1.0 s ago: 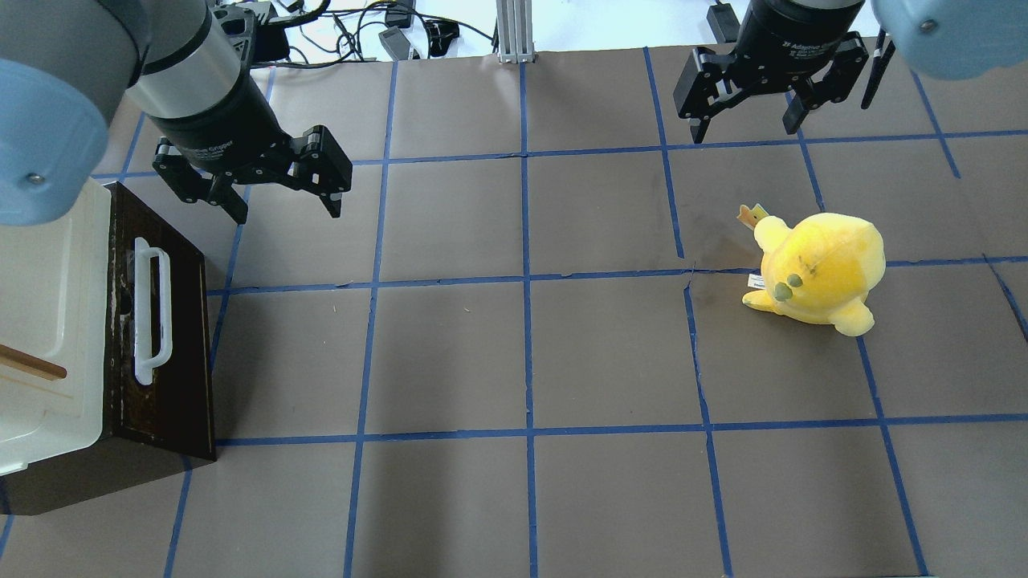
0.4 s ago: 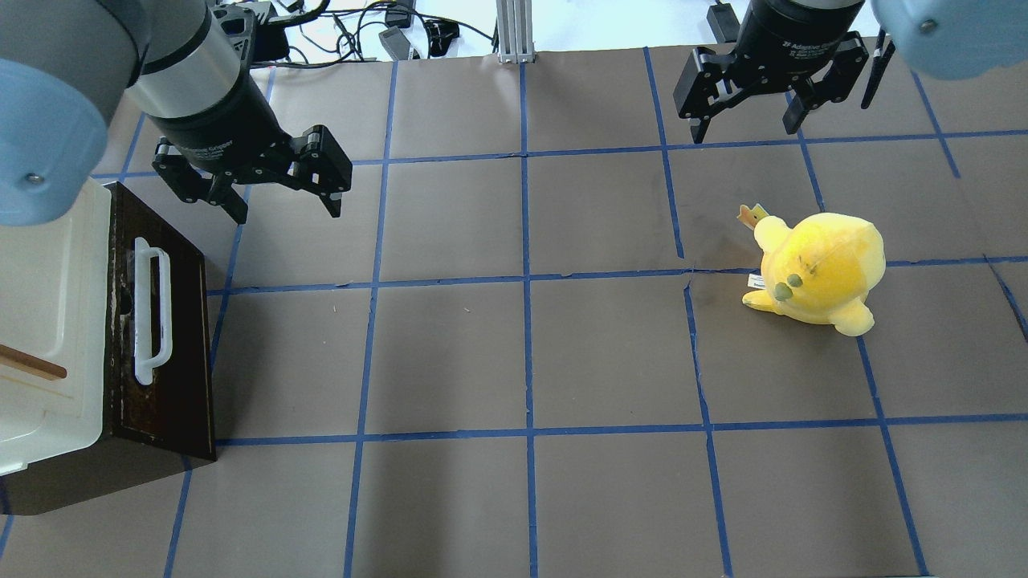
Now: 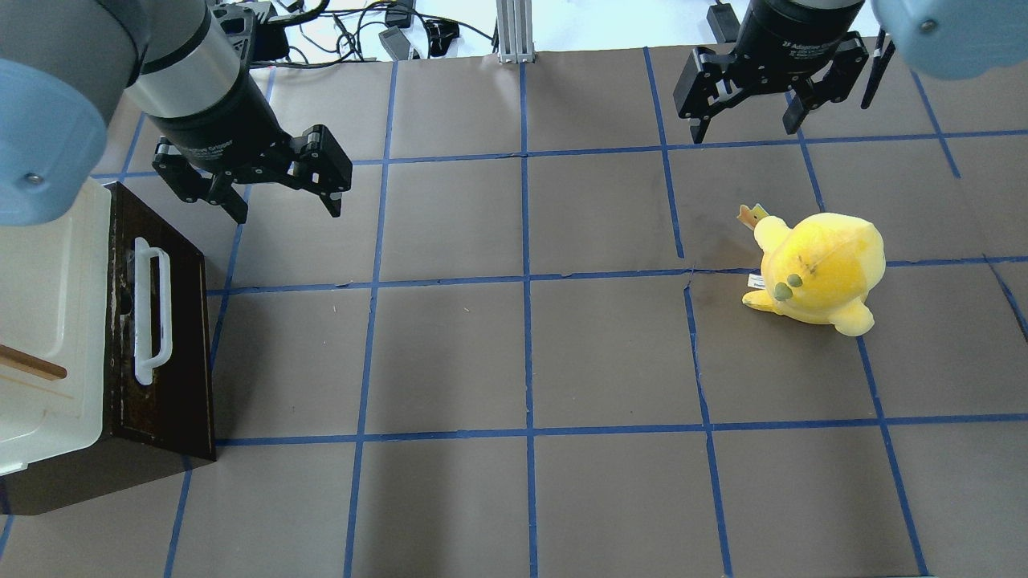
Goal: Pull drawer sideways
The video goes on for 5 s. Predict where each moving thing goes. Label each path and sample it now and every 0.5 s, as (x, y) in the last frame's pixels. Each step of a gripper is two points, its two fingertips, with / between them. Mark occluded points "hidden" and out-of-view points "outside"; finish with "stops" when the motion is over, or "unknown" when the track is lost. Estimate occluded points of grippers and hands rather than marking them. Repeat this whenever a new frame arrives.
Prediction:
robot's left gripper: (249, 217)/(335, 210) (250, 217)/(335, 210) (254, 219)/(339, 212) (286, 242)/(367, 243) (290, 303)/(364, 314) (264, 323)/(332, 337) (207, 310)/(266, 340) (165, 296)/(215, 334) (137, 291)/(183, 328) (146, 308)/(162, 321) (151, 306)/(163, 316)

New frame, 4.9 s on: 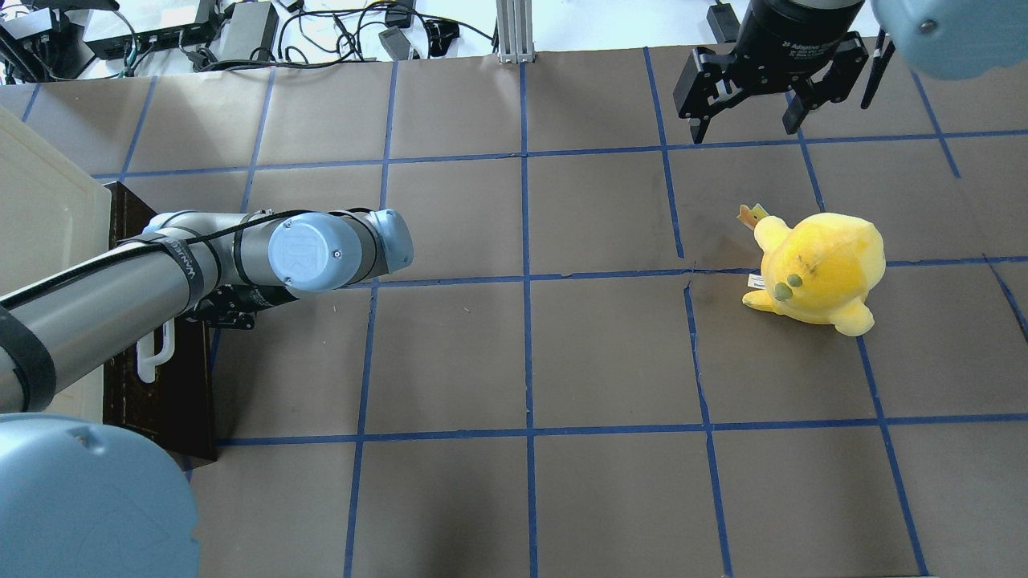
dark wooden drawer with white handle: (103, 321) (111, 320) (124, 318) (135, 317) (146, 316) (157, 314) (167, 313) (172, 313) stops
robot's left gripper: (149, 307)/(162, 317) (160, 304)/(172, 315) (173, 302)/(185, 313) (187, 297)/(198, 308) (200, 295)/(211, 305) (215, 290)/(225, 301) (229, 285)/(239, 296) (231, 281)/(244, 295) (222, 258)/(273, 295) (246, 238)/(322, 268) (265, 236)/(352, 243)

